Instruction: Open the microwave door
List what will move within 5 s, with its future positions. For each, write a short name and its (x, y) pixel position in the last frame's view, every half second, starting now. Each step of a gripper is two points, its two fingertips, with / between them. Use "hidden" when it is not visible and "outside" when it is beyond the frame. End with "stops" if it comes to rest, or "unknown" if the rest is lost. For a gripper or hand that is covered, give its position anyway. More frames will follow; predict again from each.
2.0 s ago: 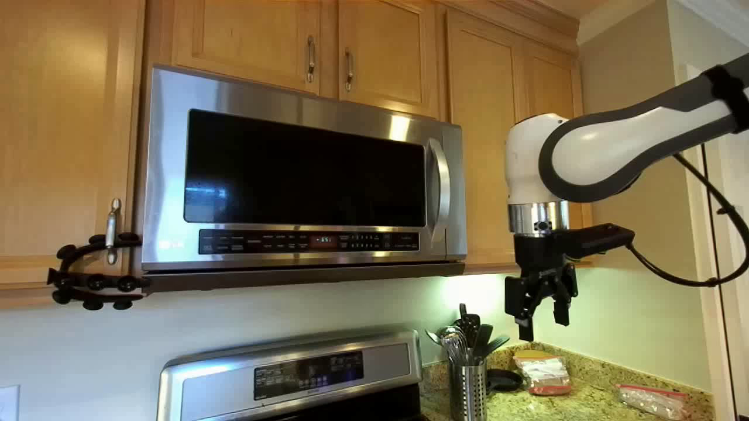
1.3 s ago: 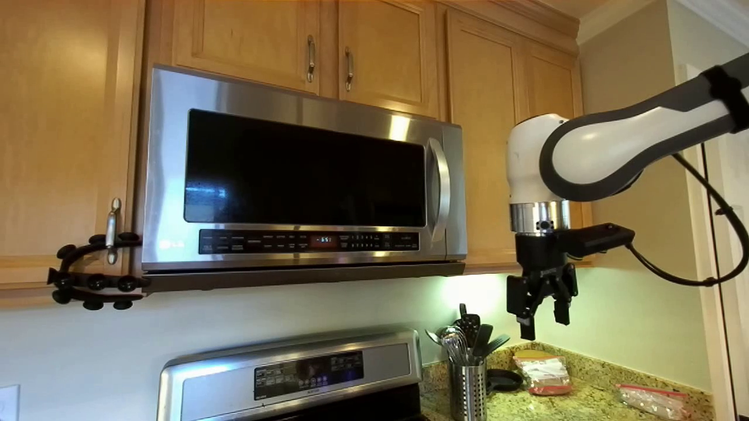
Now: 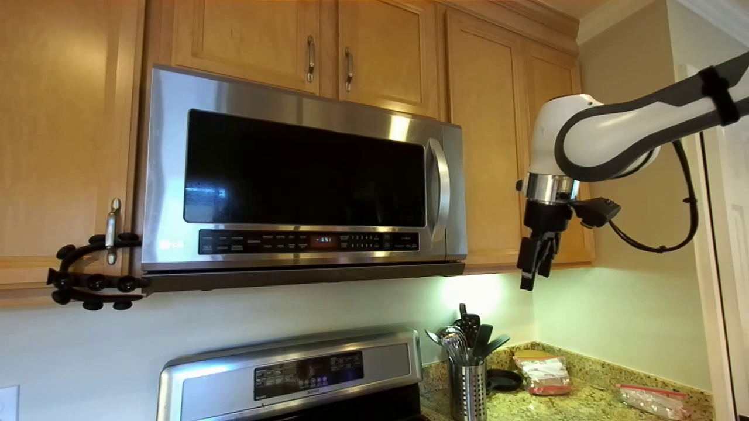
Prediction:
gripper: (542, 276)/(527, 288) (534, 271)/(517, 283) (515, 245)/(497, 253) (482, 228)/(461, 231) (464, 220)/(444, 222) (455, 217)/(436, 218) (443, 218)/(433, 218) stops

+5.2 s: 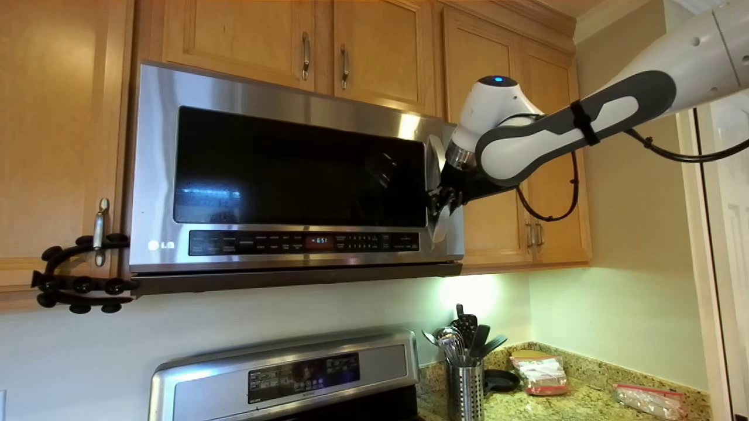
stainless steel microwave door: (288, 175) (296, 173) (303, 171) (304, 170) (305, 170) (305, 170) (305, 170) (305, 170) (306, 169) (308, 168) (316, 166)
gripper: (445, 216)/(434, 219) (467, 212)/(454, 216) (487, 226)/(463, 239) (504, 225)/(473, 243) (551, 208)/(519, 225) (576, 208)/(548, 220) (554, 231)/(531, 238) (512, 236)/(495, 241) (490, 234)/(477, 240) (472, 234)/(462, 240) (465, 236)/(457, 243)

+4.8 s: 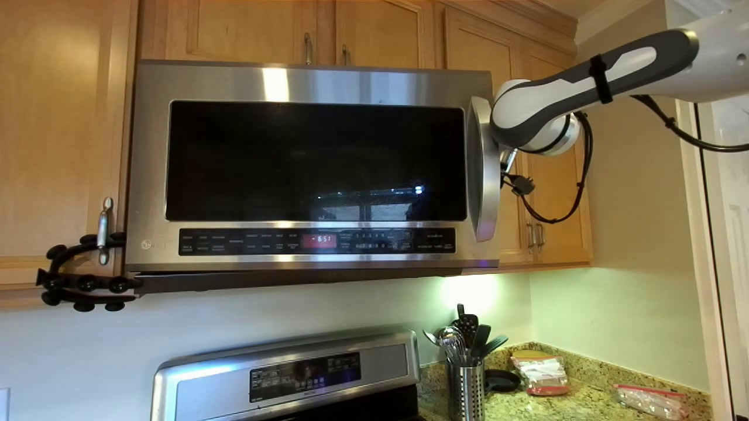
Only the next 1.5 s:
gripper: (465, 236)/(456, 242) (471, 237)/(464, 244) (496, 237)/(487, 241) (530, 252)/(517, 255)

